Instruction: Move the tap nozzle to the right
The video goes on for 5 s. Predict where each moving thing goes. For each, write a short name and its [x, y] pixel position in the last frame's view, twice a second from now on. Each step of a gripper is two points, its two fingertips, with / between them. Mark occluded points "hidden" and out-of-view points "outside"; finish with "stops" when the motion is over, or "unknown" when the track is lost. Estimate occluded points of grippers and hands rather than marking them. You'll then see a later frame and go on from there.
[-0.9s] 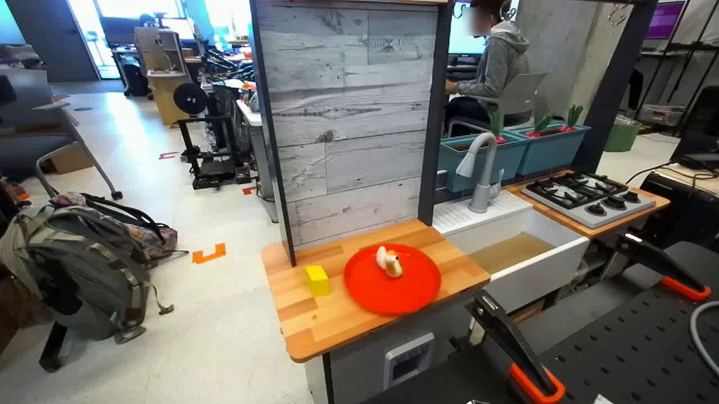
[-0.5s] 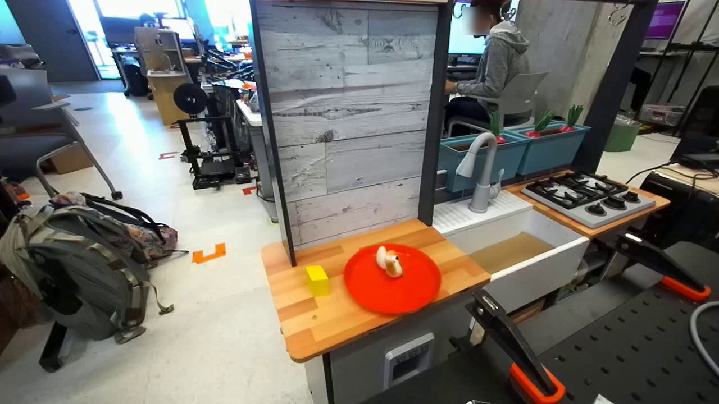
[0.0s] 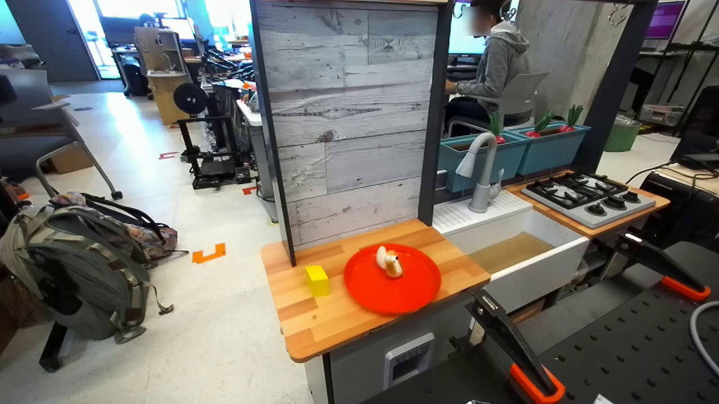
gripper: outside outside outside [616, 28]/[573, 6] [615, 30]/[571, 9] [576, 100]/[526, 87] [553, 132]/[504, 120] [520, 142]/[479, 127] [498, 154]/[462, 139] [484, 161]/[456, 149] [479, 159]/[469, 155]

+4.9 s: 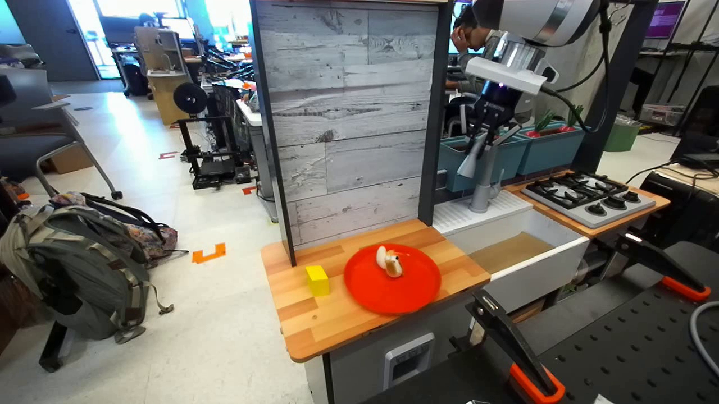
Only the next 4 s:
gray toy faucet spout: [479, 160] [482, 162] [485, 164] [491, 165] [493, 165] [495, 165] [507, 160] stops
gripper: [479, 160]/[468, 155] [479, 159]/[470, 155] [491, 160]/[481, 158] [500, 161]/[490, 159] [505, 161]/[494, 160] [507, 161]/[496, 160] [583, 155]/[555, 157] [673, 131]/[622, 140] [622, 136]/[577, 140]

